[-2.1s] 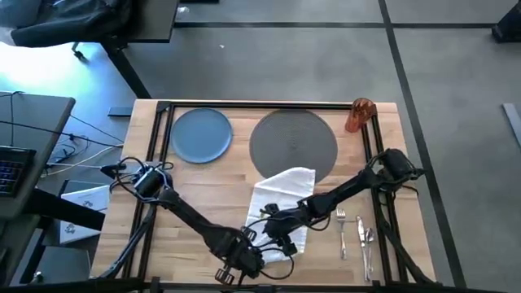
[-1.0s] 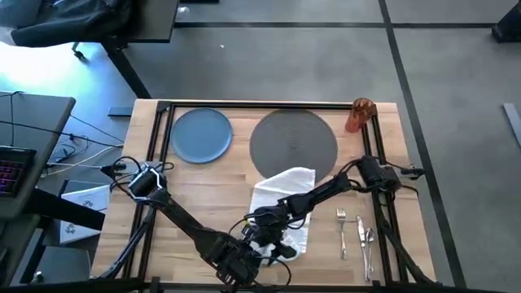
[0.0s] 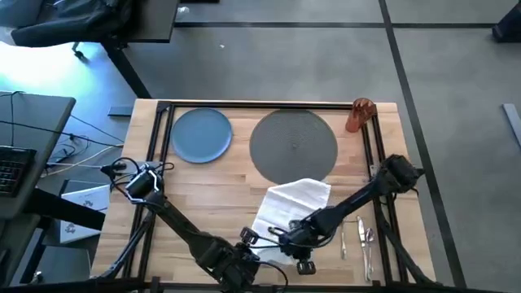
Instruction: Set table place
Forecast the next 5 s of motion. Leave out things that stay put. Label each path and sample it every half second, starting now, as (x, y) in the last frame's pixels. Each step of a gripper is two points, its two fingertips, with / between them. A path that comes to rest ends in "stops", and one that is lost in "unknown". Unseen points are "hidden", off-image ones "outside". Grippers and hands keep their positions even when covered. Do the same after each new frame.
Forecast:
left gripper: (248, 264)/(254, 258) (258, 269)/(255, 262) (263, 270)/(255, 264) (264, 268)/(255, 263) (262, 264)/(253, 260) (260, 264)/(252, 259) (259, 265)/(251, 260) (258, 266)/(250, 260) (253, 267)/(247, 262) (253, 268)/(248, 264) (254, 262)/(247, 257)
right gripper: (286, 251)/(285, 242) (287, 258)/(287, 249) (287, 260)/(287, 252) (287, 259)/(287, 253) (285, 254)/(285, 251) (284, 252)/(284, 249) (284, 252)/(284, 248) (283, 251)/(283, 247) (282, 251)/(282, 248) (280, 253)/(280, 250) (276, 247)/(277, 243)

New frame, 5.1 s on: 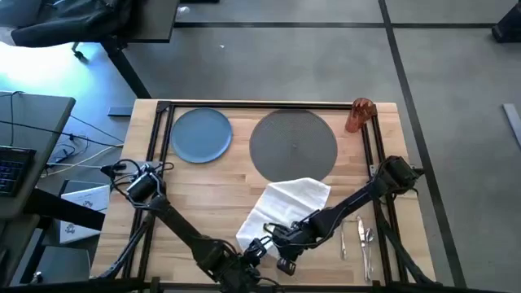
white cloth napkin: (282, 219) (282, 218) (280, 216) (277, 214) (278, 212) (284, 215) (285, 216) (285, 216) (286, 216) (287, 208) (276, 172)
left gripper: (254, 260)/(247, 256) (253, 264)/(245, 259) (253, 266)/(246, 260) (255, 265)/(247, 259) (247, 264)/(243, 254) (235, 260)/(233, 247) (244, 254)/(242, 242) (248, 244)/(246, 234) (246, 233)/(246, 230) (246, 217)/(246, 214) (245, 154)/(244, 151)
right gripper: (275, 245)/(276, 242) (275, 241)/(276, 238) (273, 236)/(274, 233) (269, 227)/(270, 224) (272, 228)/(273, 224) (278, 242)/(280, 236) (278, 246)/(281, 240) (278, 246)/(281, 241) (281, 244)/(282, 241) (293, 223)/(294, 220) (296, 160)/(297, 156)

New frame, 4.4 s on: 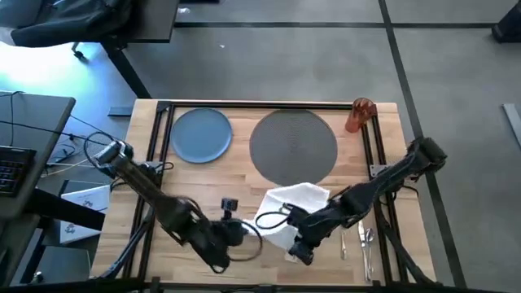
white cloth napkin: (289, 216) (278, 180) (271, 146) (275, 138) (275, 185) (271, 222) (272, 225) (273, 221) stops
left gripper: (246, 230)/(246, 226) (245, 167)/(245, 163) (245, 122)/(245, 119) (248, 160)/(247, 157) (239, 228)/(239, 224) (235, 254)/(235, 251) (245, 218)/(245, 215) (250, 201)/(250, 197) (252, 194)/(252, 190) (251, 196)/(251, 188) (250, 201)/(250, 191)
right gripper: (292, 236)/(294, 233) (295, 172)/(297, 169) (299, 125)/(300, 121) (302, 153)/(302, 150) (293, 221)/(294, 218) (291, 252)/(292, 249) (288, 221)/(289, 217) (285, 208)/(287, 205) (284, 205)/(287, 200) (287, 205)/(290, 197) (292, 208)/(295, 199)

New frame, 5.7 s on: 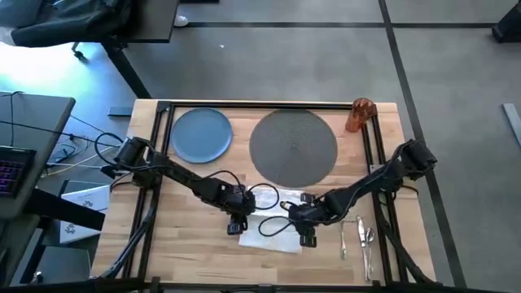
white cloth napkin: (274, 220) (274, 220) (273, 218) (271, 208) (270, 203) (272, 212) (274, 222) (274, 222) (265, 224) (230, 243) (201, 234)
left gripper: (248, 218)/(248, 208) (248, 216)/(248, 212) (248, 210)/(248, 207) (245, 202)/(245, 198) (246, 203)/(247, 198) (253, 208)/(254, 202) (260, 214)/(262, 205) (269, 217)/(271, 213) (264, 220)/(266, 216) (230, 238)/(233, 234) (201, 229)/(204, 225)
right gripper: (293, 224)/(294, 214) (294, 221)/(294, 215) (293, 216)/(293, 213) (292, 210)/(292, 207) (293, 212)/(294, 208) (302, 221)/(304, 214) (310, 230)/(313, 221) (316, 235)/(320, 226) (324, 239)/(328, 230) (326, 234)/(330, 225) (327, 234)/(331, 225)

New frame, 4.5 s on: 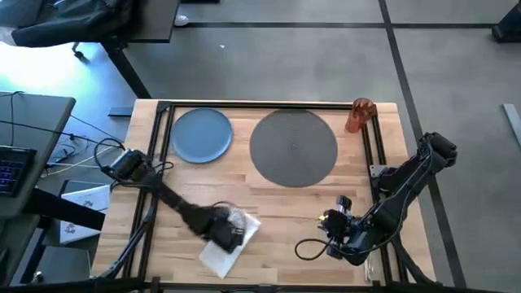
white cloth napkin: (230, 243) (201, 234) (194, 231) (187, 228) (180, 225) (181, 222) (186, 212) stops
round gray placemat: (293, 148) (293, 148) (293, 148) (293, 148) (293, 148) (293, 148) (293, 148) (292, 152) (285, 171) (279, 188) (278, 200)
left gripper: (230, 238)/(233, 234) (201, 229)/(204, 225) (197, 227)/(200, 224) (193, 225)/(196, 222) (189, 224)/(193, 220) (189, 226)/(192, 223) (194, 220)/(197, 217) (195, 229)/(199, 226) (195, 224)/(199, 220) (198, 215)/(201, 211) (210, 193)/(214, 187)
right gripper: (326, 234)/(330, 225) (327, 234)/(331, 225) (319, 224)/(323, 215) (312, 215)/(316, 206) (304, 205)/(309, 196) (303, 204)/(308, 195) (298, 196)/(302, 188) (289, 173)/(291, 167) (278, 185)/(281, 180) (271, 196)/(274, 191) (275, 201)/(278, 194)

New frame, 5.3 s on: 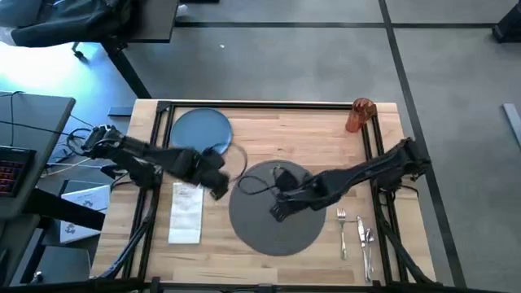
blue plate: (201, 135) (201, 135) (201, 135) (201, 135) (204, 137) (218, 150) (229, 160) (229, 160) (228, 162) (257, 161) (280, 209)
left gripper: (217, 179)/(221, 173) (221, 154)/(226, 145) (229, 142)/(234, 133) (206, 149)/(212, 142) (209, 152)/(214, 146) (228, 156)/(233, 149) (222, 161)/(228, 154) (211, 173)/(217, 167) (215, 168)/(221, 162) (206, 150)/(212, 143) (206, 158)/(212, 151)
right gripper: (277, 203)/(280, 196) (309, 187)/(313, 178) (303, 173)/(307, 164) (279, 126)/(282, 116) (261, 128)/(264, 118) (267, 136)/(269, 125) (262, 142)/(264, 131) (255, 152)/(255, 142) (254, 154)/(254, 150) (285, 146)/(284, 142) (304, 191)/(303, 187)

